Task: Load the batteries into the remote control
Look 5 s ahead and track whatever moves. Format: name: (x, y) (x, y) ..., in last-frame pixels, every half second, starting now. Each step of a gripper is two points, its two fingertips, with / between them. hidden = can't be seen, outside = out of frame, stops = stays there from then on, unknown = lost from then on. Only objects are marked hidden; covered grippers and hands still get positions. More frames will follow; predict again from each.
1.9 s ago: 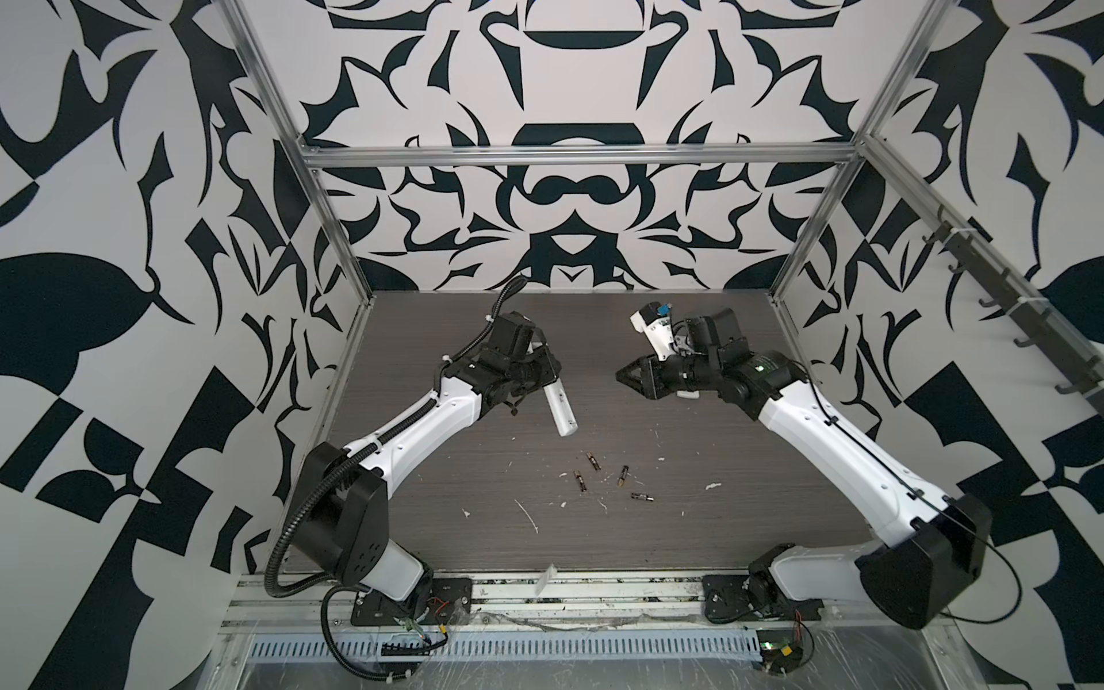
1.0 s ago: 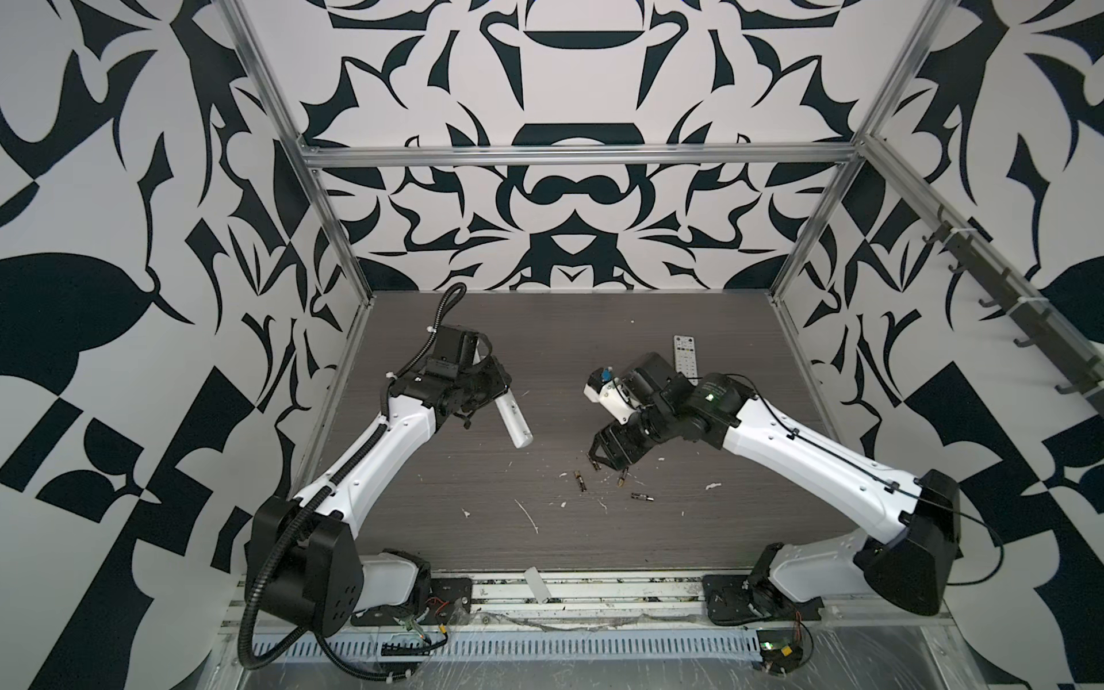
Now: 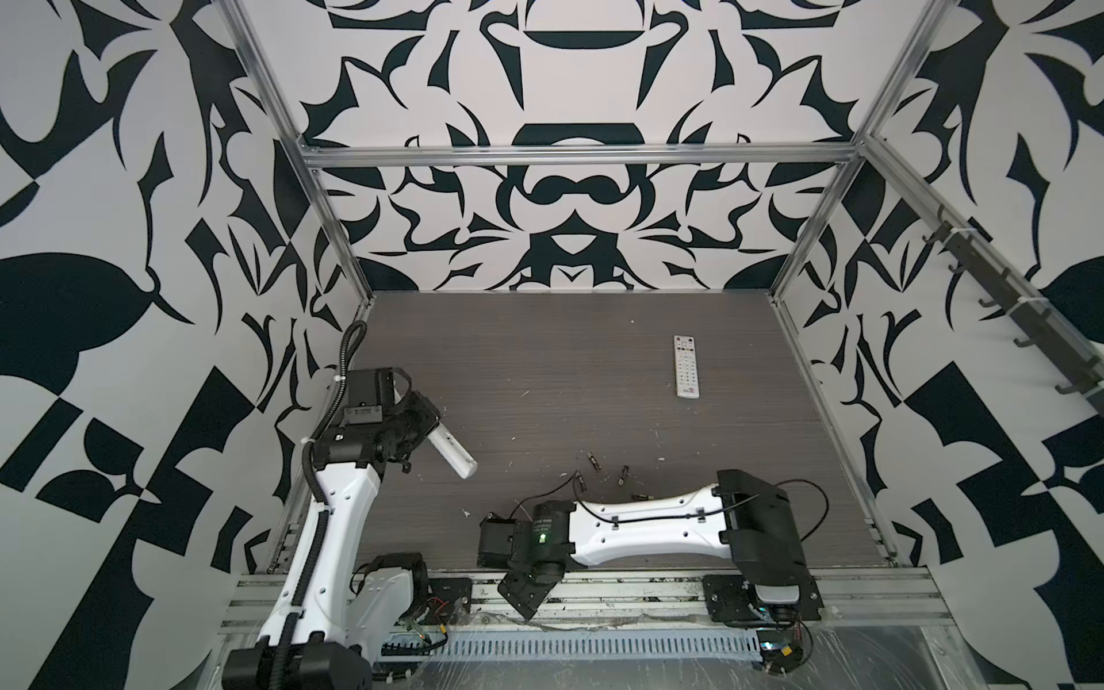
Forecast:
white remote control: (443, 442) (439, 455) (440, 459) (440, 459) (440, 459) (444, 457) (453, 444) (468, 422) (485, 407) (496, 420) (500, 424)
white battery cover: hidden hidden hidden hidden hidden (542, 495) (570, 446) (592, 409) hidden hidden hidden
robot's left gripper: (430, 418)/(437, 412) (426, 430)/(432, 423) (428, 432)/(434, 425) (428, 432)/(435, 425) (429, 432)/(435, 425) (433, 433)/(440, 427) (453, 427)/(458, 422) (462, 396)/(467, 390) (492, 385)/(496, 381) (501, 397)/(506, 393) (507, 399)/(511, 396)
robot's right gripper: (519, 599)/(548, 562) (521, 594)/(545, 567) (523, 587)/(539, 571) (525, 583)/(537, 571) (519, 577)/(529, 567) (530, 507)/(539, 500) (538, 435)/(546, 431) (539, 416)/(560, 403) (578, 453)/(600, 441) (570, 472)/(586, 461) (573, 475)/(586, 467)

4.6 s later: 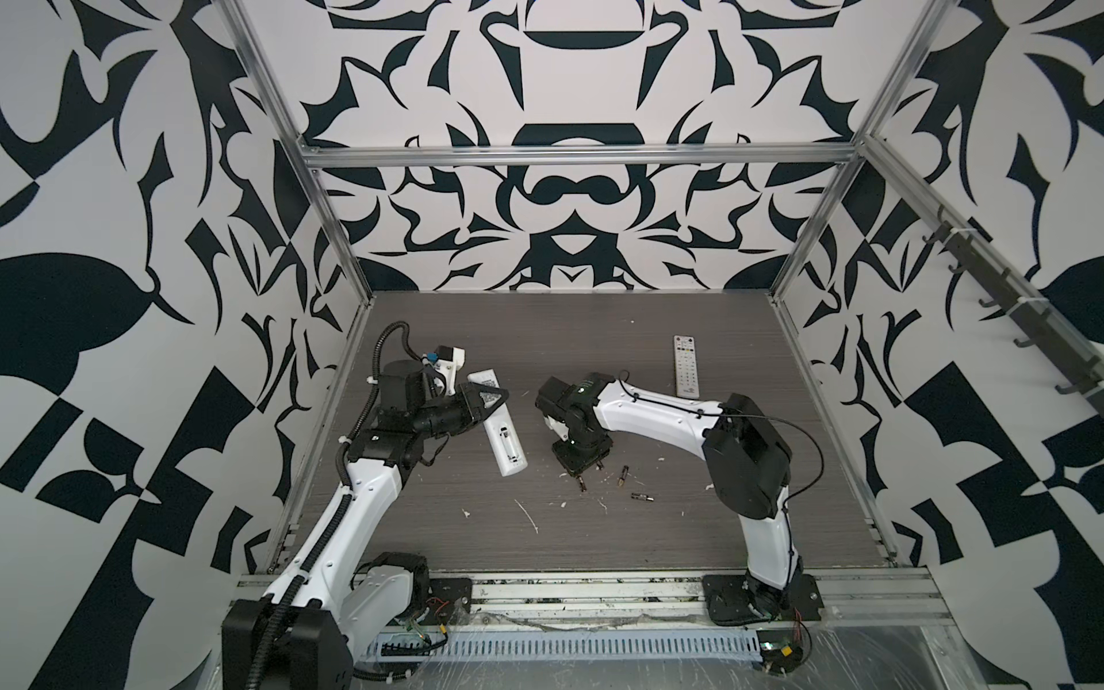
white remote control: (499, 423) (500, 424) (500, 424) (501, 414) (503, 401) (507, 381) (513, 374) stops
small black battery: (581, 483) (581, 483) (585, 483) (583, 464) (573, 434) (543, 391) (525, 392) stops
robot's left gripper: (504, 398)/(508, 394) (507, 400)/(511, 396) (508, 400)/(512, 397) (508, 399)/(513, 395) (504, 376)/(508, 372) (511, 357)/(515, 353) (516, 349)/(519, 345) stops
robot's right gripper: (571, 473)/(587, 463) (573, 476)/(585, 468) (577, 474)/(582, 471) (577, 472)/(579, 470) (569, 417)/(573, 415) (534, 375)/(537, 374) (519, 378)/(522, 377) (517, 376)/(521, 375) (517, 380)/(521, 378) stops

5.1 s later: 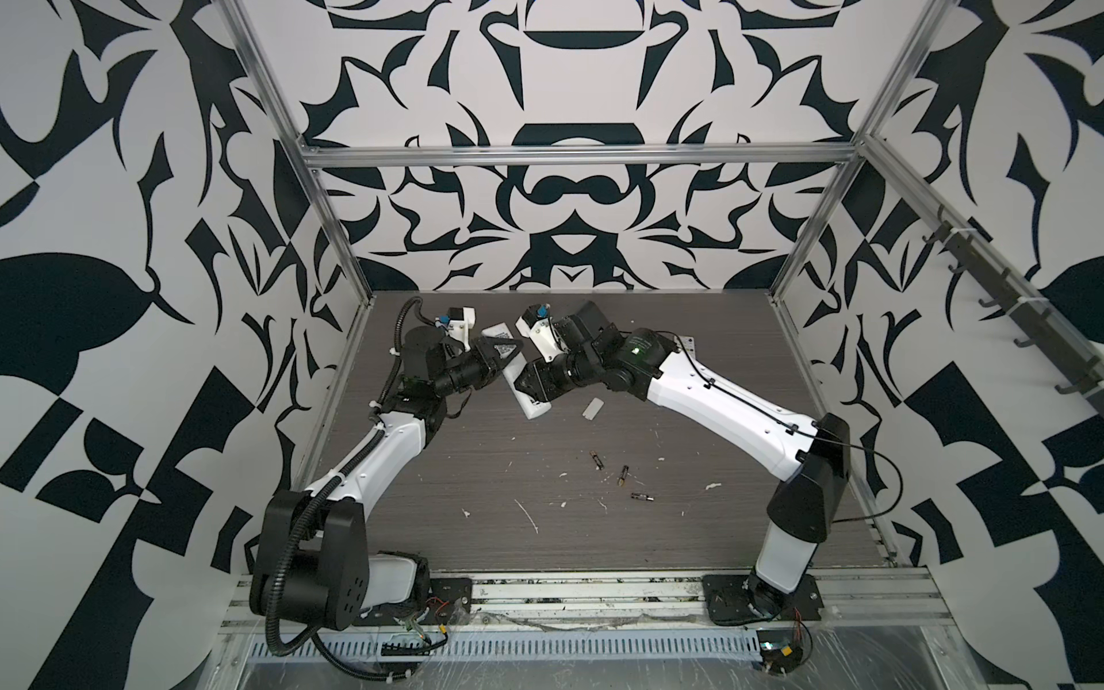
small black battery: (526, 393) (530, 395) (530, 395) (528, 396) (526, 398) (527, 400) (528, 391) (528, 380) (528, 374) stops

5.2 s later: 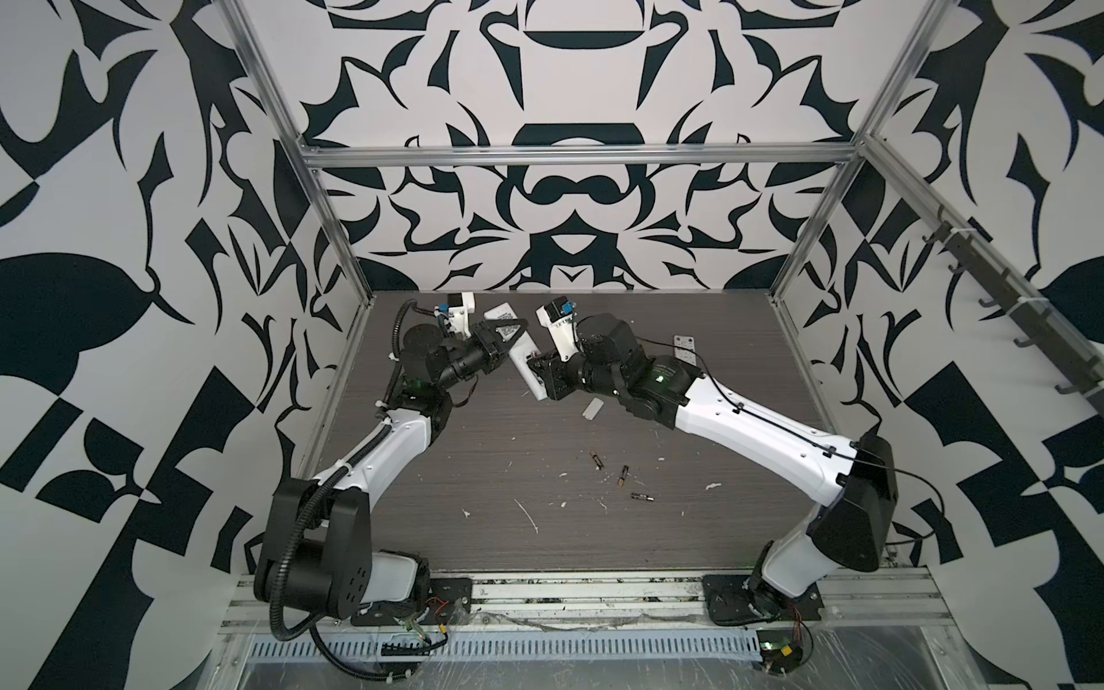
small black battery: (531, 366) (533, 357) (533, 357) (532, 357) (530, 357) (530, 358) (532, 364) (535, 376) (534, 388) stops
robot's right gripper: (529, 364)/(532, 362) (530, 356)/(534, 354) (530, 356)/(535, 353) (526, 359)/(534, 355) (521, 364)/(535, 356) (524, 370)/(543, 359) (532, 369)/(552, 350) (546, 374)/(550, 352) (534, 384)/(536, 366) (531, 386)/(531, 371) (529, 387)/(529, 376)

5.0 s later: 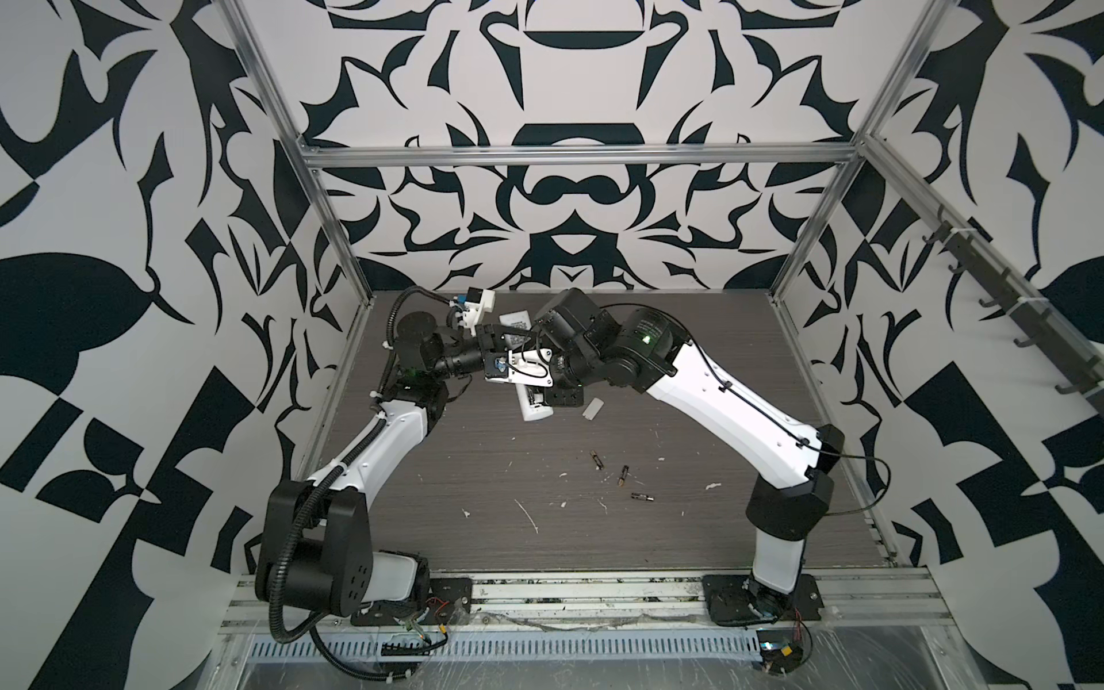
white remote control: (526, 366) (525, 366) (523, 366) (517, 370) (507, 384) (505, 394) stops
small black battery: (531, 393) hidden hidden hidden (514, 404) (512, 415) stops
small black battery: (623, 473) (623, 473) (623, 473) (623, 473) (623, 473) (623, 473) (623, 473) (623, 473) (623, 473) (623, 473) (605, 456)
robot's left gripper: (539, 341)/(540, 337) (538, 341)/(539, 338) (537, 341)/(538, 338) (519, 341)/(521, 337) (512, 362)/(515, 357) (511, 373)/(513, 369) stops
robot's right gripper: (529, 387)/(529, 376) (528, 387)/(527, 378) (527, 392)/(527, 390) (537, 393)/(545, 363) (592, 422)/(612, 404) (596, 453)/(613, 440) (619, 468)/(639, 462) (610, 470)/(628, 467) (615, 476)/(633, 474) (622, 478)/(628, 477) (620, 462)/(624, 461)

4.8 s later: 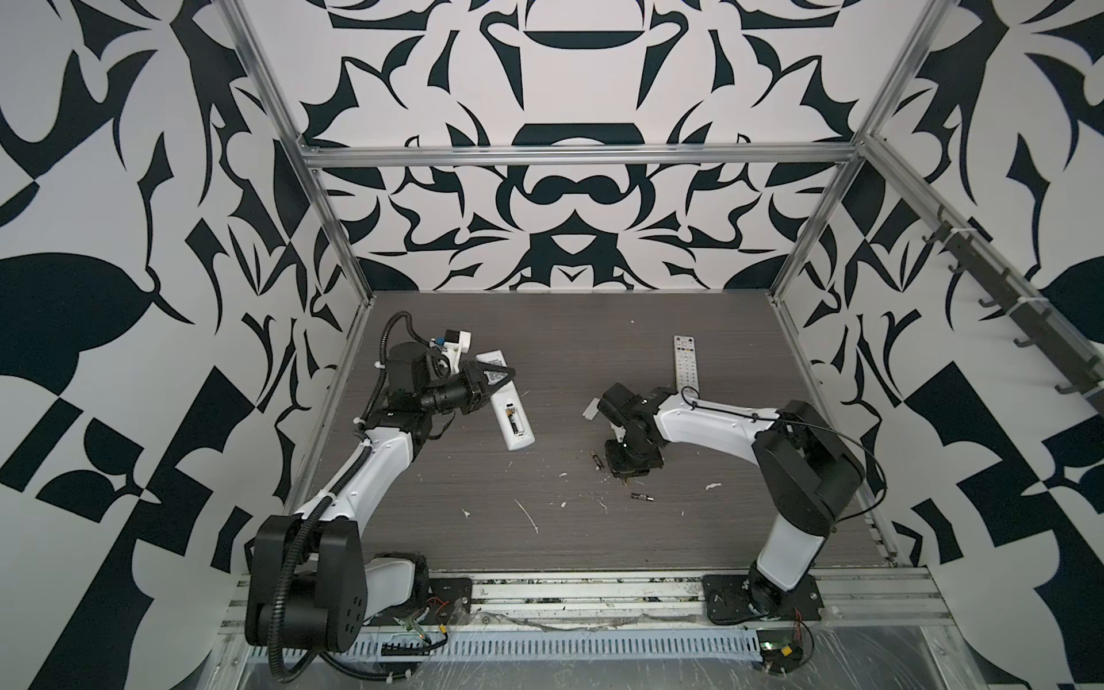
small black battery: (623, 473) (570, 422) (538, 399) (531, 408) (526, 413) hidden (530, 409) (531, 409) (531, 409) hidden hidden
robot's right gripper: (621, 475)/(625, 475) (590, 395)/(594, 394) (527, 416)/(531, 415) (530, 417)/(534, 415) (527, 417)/(532, 416) (522, 415)/(534, 410) (524, 405)/(540, 397) (536, 420)/(546, 405) (534, 426)/(537, 413) stops

